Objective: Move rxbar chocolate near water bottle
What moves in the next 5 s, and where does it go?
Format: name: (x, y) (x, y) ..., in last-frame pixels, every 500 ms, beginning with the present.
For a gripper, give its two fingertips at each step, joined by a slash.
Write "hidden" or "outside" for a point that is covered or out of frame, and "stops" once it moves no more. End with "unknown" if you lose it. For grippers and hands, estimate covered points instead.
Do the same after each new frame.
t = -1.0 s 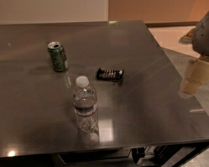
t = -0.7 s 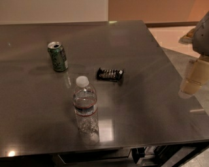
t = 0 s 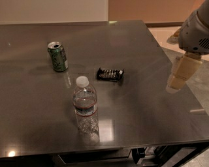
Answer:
black chocolate rxbar: (110, 75) (110, 75) (110, 75) (110, 75) (110, 75) (110, 75) (110, 75) (110, 76) (111, 78) (112, 86) (110, 95)
robot gripper: (171, 91)/(168, 41) (152, 85)/(149, 41) (133, 81)/(131, 42) (123, 82)/(121, 47) (118, 85)/(116, 53) (116, 87)/(113, 58) (114, 88)/(111, 62) (112, 84)/(110, 70) (114, 83)/(111, 75) (114, 85)/(112, 80) (112, 92)/(110, 88)

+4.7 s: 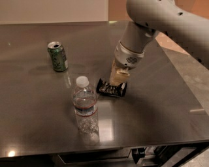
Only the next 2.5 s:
black chocolate rxbar: (112, 88) (109, 98) (107, 107) (107, 108) (108, 110) (108, 111)
clear plastic water bottle: (86, 106) (85, 109) (84, 112) (83, 112) stops
robot gripper: (114, 86)/(112, 82) (111, 94)/(109, 91) (108, 102)/(106, 99) (111, 110)/(104, 94) (113, 117)/(102, 89) (115, 122)/(101, 85)

